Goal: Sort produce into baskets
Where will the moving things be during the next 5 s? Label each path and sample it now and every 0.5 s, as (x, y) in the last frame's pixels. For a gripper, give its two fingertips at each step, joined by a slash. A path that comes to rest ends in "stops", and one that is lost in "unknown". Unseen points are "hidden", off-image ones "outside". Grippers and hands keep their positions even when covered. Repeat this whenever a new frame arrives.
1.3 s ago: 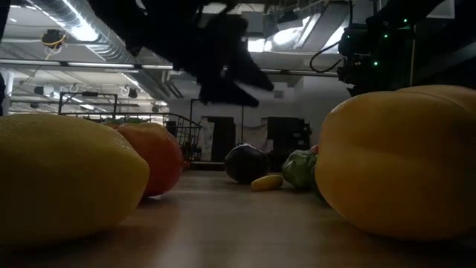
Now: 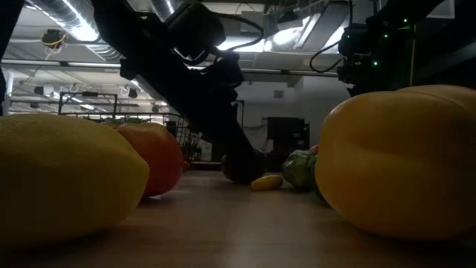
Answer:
dark purple round eggplant: (244, 164) (247, 159) (249, 154) (247, 144) (227, 114) (203, 96) (179, 115) hidden hidden hidden hidden
robot's left gripper: (244, 154)/(253, 156) (240, 159)/(248, 161) (241, 158)/(249, 159) (251, 135)/(261, 131) (239, 85)/(250, 79) (197, 94)/(209, 94) (167, 121)/(180, 123) (150, 141)/(163, 144) (150, 141)/(163, 144) (149, 140)/(162, 144) (148, 142)/(169, 142)

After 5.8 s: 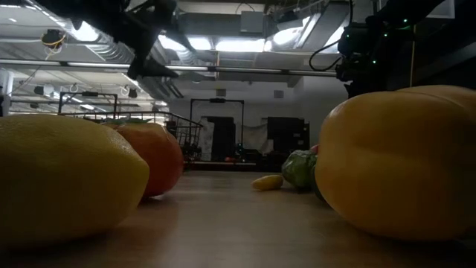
red tomato: (141, 159) (141, 159) (141, 159) (141, 159) (141, 159) (141, 159) (141, 159) (152, 160) (166, 160) (174, 160) (174, 160)
robot's left gripper: (180, 75)/(196, 51) (178, 80)/(198, 45) (171, 92)/(196, 57) (164, 106)/(190, 67) (136, 108)/(147, 47) (50, 138)/(14, 67) (82, 177)/(47, 136) (136, 170)/(140, 144) (171, 163)/(184, 152) (194, 154)/(212, 148) (209, 129)/(227, 116)
robot's right gripper: (349, 117)/(358, 121) (349, 117)/(358, 121) (349, 117)/(358, 121) (349, 117)/(358, 121) (349, 117)/(358, 121) (347, 116)/(356, 120) (343, 114)/(353, 118) (334, 104)/(344, 116) (304, 73)/(304, 89) (283, 86)/(282, 100) (267, 95)/(266, 109)

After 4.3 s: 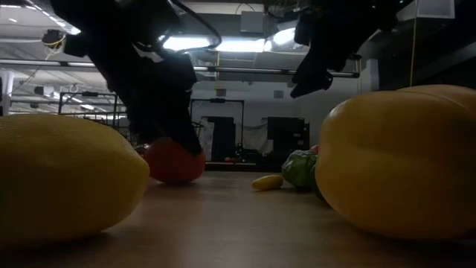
red tomato: (174, 160) (174, 160) (173, 159) (173, 159) (184, 160) (203, 160) (214, 162) stops
robot's left gripper: (183, 160)/(199, 154) (205, 146)/(226, 136) (164, 121)/(171, 107) (109, 143)/(123, 143) (132, 161)/(152, 158) (158, 171)/(183, 165) (167, 176)/(192, 169) stops
robot's right gripper: (294, 77)/(293, 93) (268, 91)/(267, 106) (267, 94)/(266, 109) (259, 91)/(259, 105) (239, 111)/(241, 123) (232, 127)/(232, 136) (225, 129)/(228, 135) (226, 130)/(228, 135) (223, 126)/(228, 136) (220, 113)/(223, 131) (219, 114)/(223, 130)

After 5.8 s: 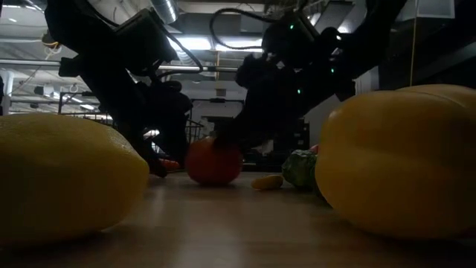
red tomato: (214, 162) (209, 162) (209, 162) (209, 161) (210, 159) (210, 154) (213, 140) (221, 135) (269, 98) (316, 75) (353, 106)
robot's left gripper: (166, 177)/(191, 170) (166, 177)/(191, 170) (166, 177)/(191, 170) (166, 177)/(191, 170) (166, 177)/(192, 169) (172, 159)/(198, 144) (175, 151)/(201, 133) (176, 151)/(201, 133) (176, 150)/(202, 132) stops
robot's right gripper: (214, 139)/(218, 148) (210, 145)/(213, 155) (209, 145)/(213, 155) (208, 144)/(213, 154) (208, 142)/(213, 153) (212, 133)/(215, 146) (215, 117)/(219, 131) (224, 110)/(225, 124) (265, 60)/(264, 71) (316, 64)/(323, 65) (352, 110)/(363, 106)

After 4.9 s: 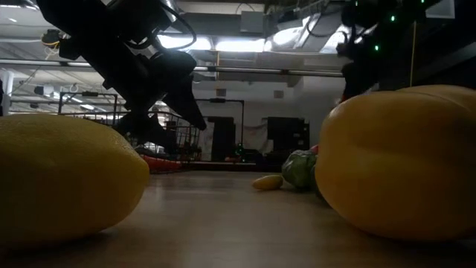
robot's right gripper: (346, 101)/(357, 97) (355, 134)/(368, 132) (355, 138)/(368, 135) (355, 138)/(368, 135) (355, 138)/(368, 136) (355, 139)/(368, 137) (353, 138)/(366, 137) (339, 90)/(348, 103) (339, 35)/(332, 66) (339, 10)/(322, 45) outside/(328, 33)

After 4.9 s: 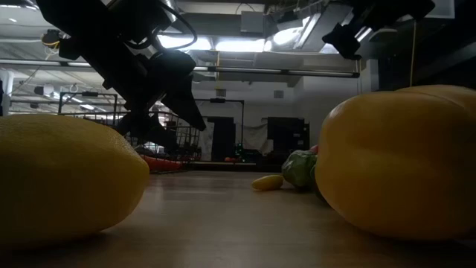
green leafy vegetable: (302, 170) (302, 170) (302, 170) (302, 170) (302, 170) (296, 160) (280, 135) (264, 110) (231, 92) (191, 98) (175, 113)
robot's left gripper: (179, 148)/(204, 130) (179, 149)/(208, 126) (229, 89)/(248, 48) (285, 87)/(319, 54) (295, 148)/(337, 131) (285, 169)/(326, 159) (289, 165)/(317, 158) (276, 121)/(297, 112) (225, 88)/(241, 83) (178, 103)/(193, 104) (169, 114)/(184, 117)
robot's right gripper: outside/(327, 35) (347, 2)/(324, 39) (345, 4)/(323, 40) (344, 4)/(323, 40) (345, 5)/(324, 41) (345, 5)/(324, 41) (348, 8)/(326, 44) (373, 8)/(344, 49) outside/(355, 41) stops

